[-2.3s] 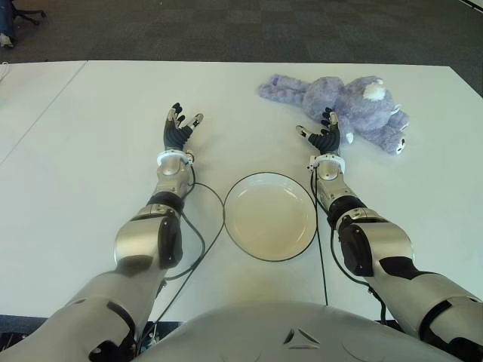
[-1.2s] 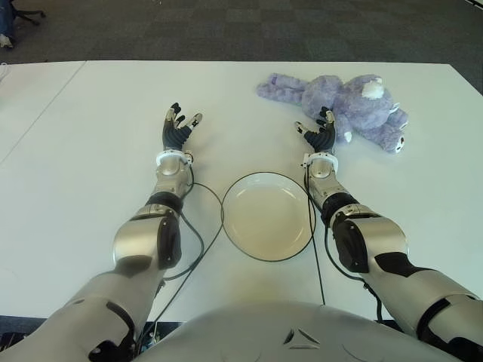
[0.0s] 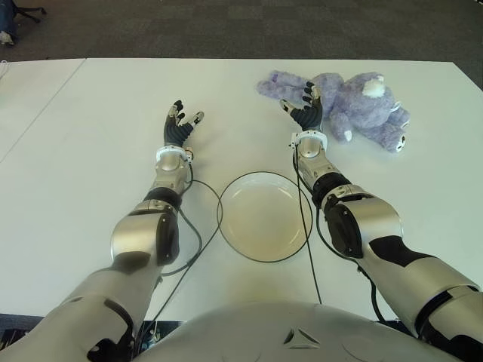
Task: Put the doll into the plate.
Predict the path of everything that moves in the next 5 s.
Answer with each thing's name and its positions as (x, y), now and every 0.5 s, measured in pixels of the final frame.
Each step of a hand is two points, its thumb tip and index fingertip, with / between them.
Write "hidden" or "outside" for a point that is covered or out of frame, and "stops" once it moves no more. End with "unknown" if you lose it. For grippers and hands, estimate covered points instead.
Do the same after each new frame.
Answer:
purple plush bunny: (345, 106) (345, 106) (345, 106) (345, 106) (345, 106) (345, 106) (345, 106) (339, 103) (334, 101) (328, 99) (325, 98)
right robot hand: (281, 102)/(309, 84) (286, 86)/(311, 65) (295, 73)/(320, 47) (313, 56)/(335, 19) (345, 61)/(366, 10) (362, 68)/(377, 22) (374, 81)/(388, 46) (362, 100)/(373, 73) (349, 106)/(358, 81) (338, 107)/(345, 84) (334, 107)/(340, 85)

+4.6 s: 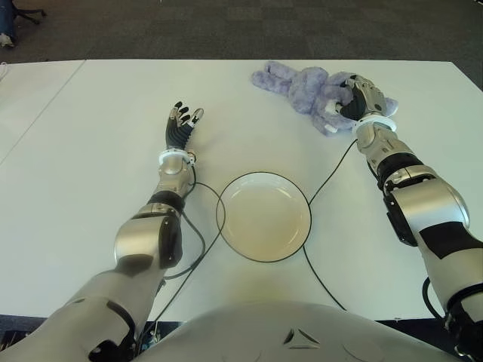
purple plush bunny: (326, 99) (324, 98) (324, 98) (314, 96) (287, 99) (261, 104) (247, 115) (241, 121) (241, 122) (247, 122) (255, 120)
left robot hand: (202, 109)/(180, 103) (202, 111)/(180, 103) (201, 111)/(180, 103) (200, 110)/(179, 103) (200, 111)/(180, 104) (201, 111)/(182, 105) (202, 111)/(183, 105) (202, 112)/(182, 105) (203, 112)/(181, 104) (217, 111)/(197, 105) (233, 110)/(218, 105)
right robot hand: (337, 106)/(343, 84) (333, 107)/(340, 86) (331, 110)/(339, 88) (317, 110)/(327, 88) (297, 112)/(300, 96) (281, 117)/(277, 105) (277, 130)/(269, 109) (275, 138)/(264, 114) (275, 140)/(264, 115) (278, 137)/(267, 113) (280, 132)/(273, 109)

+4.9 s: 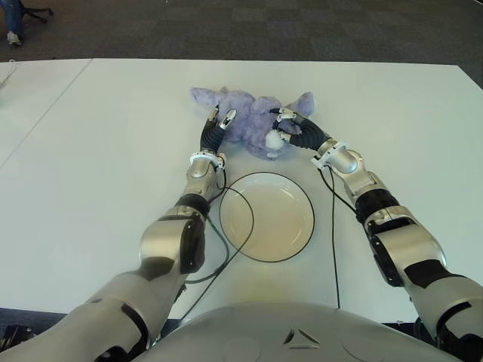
purple plush bunny: (255, 121) (255, 119) (257, 119) (257, 119) (256, 118) (255, 117) (256, 116) (261, 113) (266, 109) (271, 108) (276, 112)
left robot hand: (234, 111)/(218, 106) (229, 105)/(220, 103) (227, 103)/(222, 102) (231, 103)/(223, 102) (234, 112)/(221, 104) (235, 114)/(221, 104) (235, 114)/(222, 104) (241, 106)/(228, 94) (246, 99)/(234, 84) (249, 96)/(238, 79) (250, 97)/(240, 80)
right robot hand: (281, 134)/(272, 111) (278, 121)/(277, 103) (268, 120)/(279, 103) (269, 119)/(281, 105) (277, 114)/(279, 104) (280, 109)/(278, 103) (281, 108)/(279, 103) (286, 106)/(286, 101) (292, 104)/(293, 100) (300, 91)/(301, 84) (318, 62)/(325, 52)

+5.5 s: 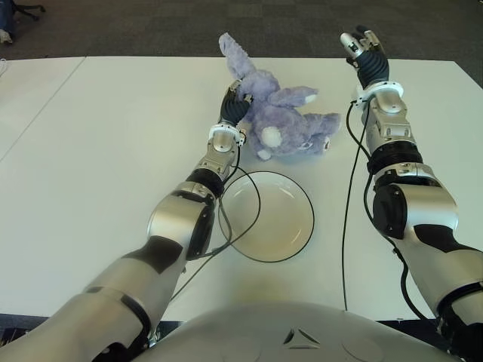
purple plush bunny: (277, 113) (278, 114) (277, 116) (277, 119) (277, 122) (276, 124) (276, 126) (274, 121) (273, 109) (276, 102) (283, 79)
left robot hand: (250, 97)/(239, 81) (251, 97)/(242, 80) (251, 97)/(243, 80) (251, 97)/(244, 80) (251, 98)/(245, 81) (251, 98)/(247, 82) (251, 99)/(248, 83) (251, 94)/(249, 79) (254, 81)/(254, 68) (261, 72)/(262, 60) (270, 45)/(275, 33)
right robot hand: (343, 36)/(359, 28) (340, 50)/(358, 41) (321, 97)/(334, 84) (314, 123)/(321, 104) (314, 132)/(318, 110) (315, 140)/(316, 117) (311, 147)/(313, 125) (304, 143)/(310, 125) (301, 134)/(305, 117) (300, 134)/(303, 117) (307, 117)/(312, 97)

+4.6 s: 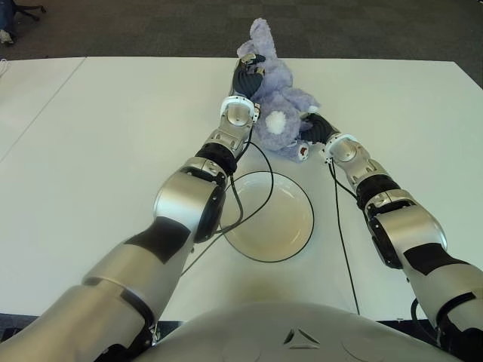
purple plush bunny: (276, 101) (285, 74) (300, 46) (315, 38) (322, 42) (319, 62) (313, 83) (298, 107) (282, 131) (279, 153) (277, 170)
left robot hand: (263, 70)/(263, 58) (272, 38)/(278, 27) (274, 11)/(276, 0) (271, 10)/(274, 0) (266, 20)/(272, 10) (261, 47)/(271, 34) (256, 72)/(268, 56) (251, 87)/(262, 72) (245, 102)/(256, 87) (246, 124)/(256, 109) (246, 136)/(257, 122)
right robot hand: (300, 134)/(303, 117) (309, 112)/(314, 92) (332, 87)/(340, 56) (358, 65)/(367, 29) (372, 60)/(382, 22) (370, 80)/(378, 41) (364, 102)/(372, 63) (345, 132)/(354, 91) (325, 162)/(336, 119) (317, 180)/(324, 135) (311, 193)/(316, 148)

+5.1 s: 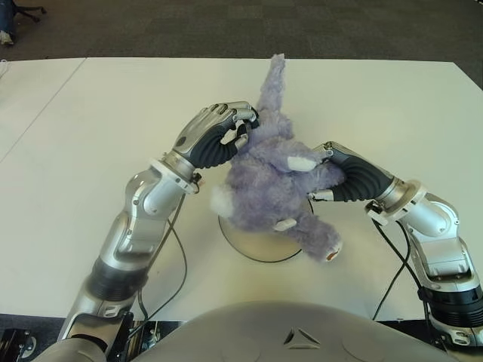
purple plush bunny: (277, 173) (274, 178) (271, 182) (272, 185) (275, 188) (280, 186) (288, 179) (297, 170) (305, 161) stops
cream plate with dark rim: (266, 216) (266, 216) (266, 216) (267, 217) (267, 218) (272, 215) (283, 208) (292, 200) (301, 192) stops
left robot hand: (246, 138)/(257, 124) (248, 142)/(259, 130) (252, 146)/(262, 138) (257, 155)/(268, 143) (263, 168)/(272, 145) (267, 179)/(275, 144) (266, 188)/(275, 138) (232, 138)/(236, 86) (198, 88)/(197, 33) (192, 72)/(197, 34) (186, 45)/(186, 16)
right robot hand: (309, 196)/(315, 151) (306, 200)/(311, 157) (303, 206)/(299, 174) (306, 210)/(297, 181) (310, 213)/(296, 182) (313, 207)/(299, 179) (314, 188)/(308, 167) (332, 153)/(315, 143) (349, 119)/(323, 118) (351, 127)/(326, 121) (350, 119)/(319, 109)

